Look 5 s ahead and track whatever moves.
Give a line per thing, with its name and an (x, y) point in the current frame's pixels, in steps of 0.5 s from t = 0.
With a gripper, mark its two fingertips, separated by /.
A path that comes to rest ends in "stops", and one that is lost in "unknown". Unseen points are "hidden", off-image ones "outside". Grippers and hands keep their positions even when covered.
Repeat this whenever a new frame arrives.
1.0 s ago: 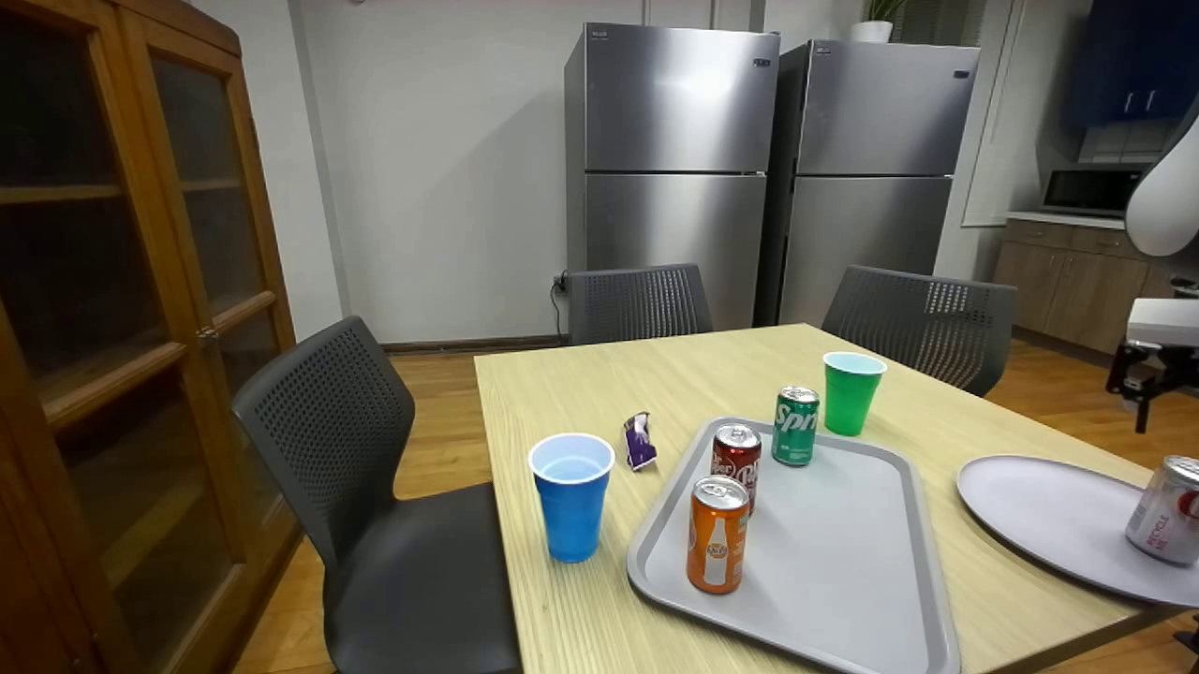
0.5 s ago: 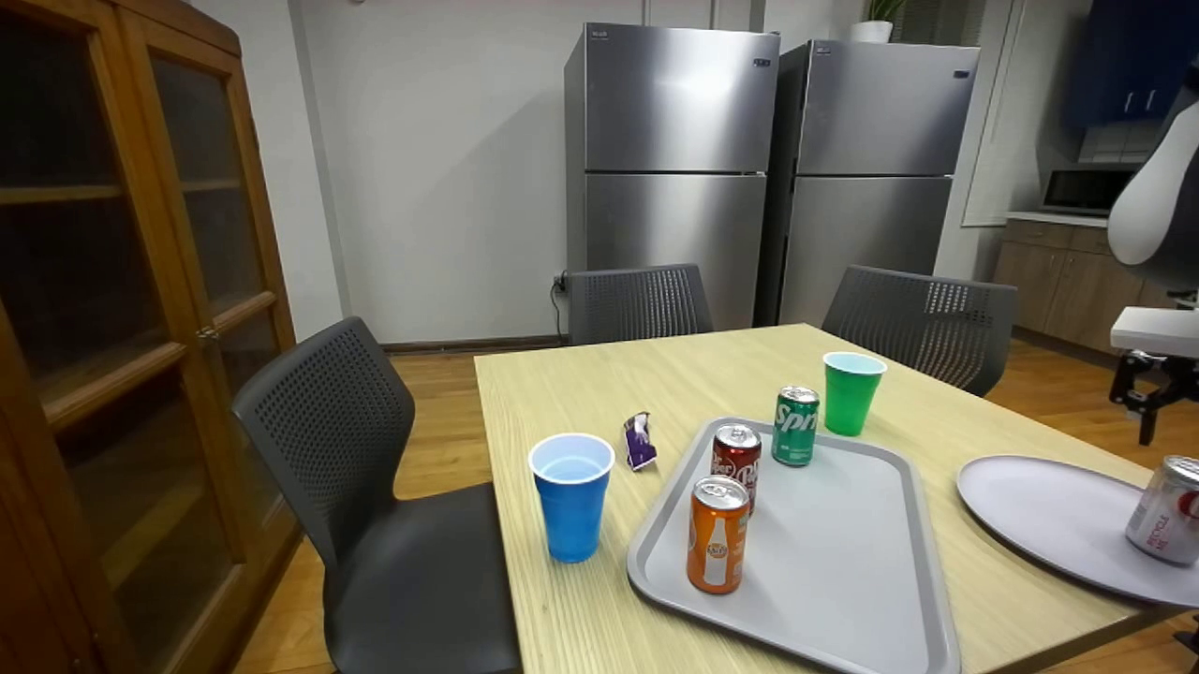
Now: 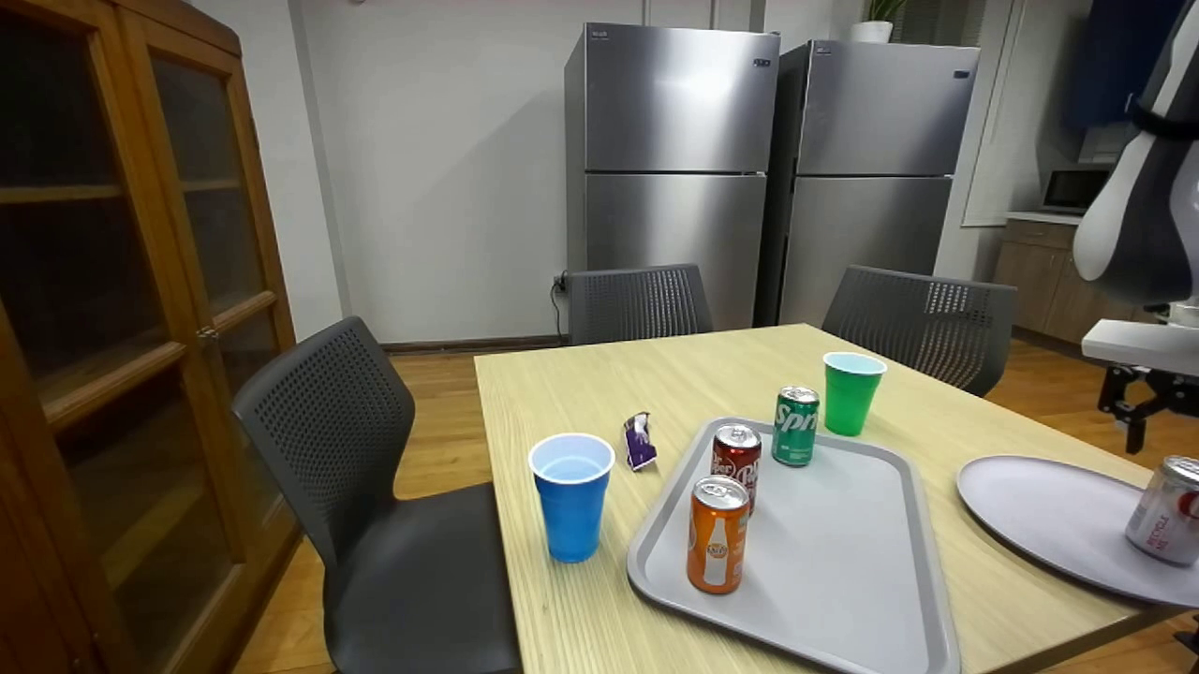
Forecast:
silver Diet Coke can: (1173, 511) (1173, 511) (1173, 511) (1173, 511) (1173, 511) (1183, 515) (1169, 503) (1104, 464) (1019, 416) (940, 421) (892, 437)
gripper: outside/(1142, 452) outside/(1153, 469) outside/(1153, 480) outside/(1159, 490) outside/(1155, 493) outside/(1160, 503) outside/(1154, 499) (1155, 462)/(1085, 440) (1055, 431)/(993, 410) (969, 434)/(910, 416) (920, 447)/(862, 430)

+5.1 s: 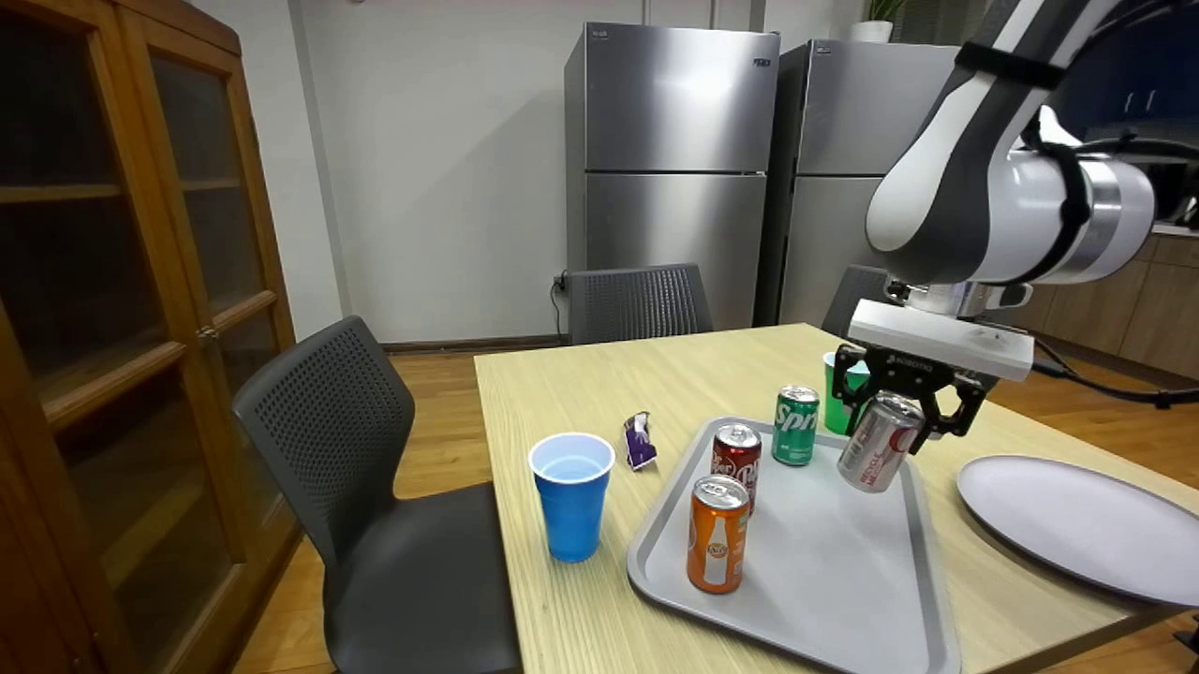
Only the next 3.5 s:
silver Diet Coke can: (881, 442) (874, 458) (868, 475) (862, 491) stops
gripper: (910, 452)/(853, 435) (892, 480)/(837, 465) (899, 489)/(828, 471) (892, 449)/(816, 429) (882, 381)/(809, 358) (872, 332)/(799, 309) (886, 299)/(813, 274) (907, 288)/(836, 268)

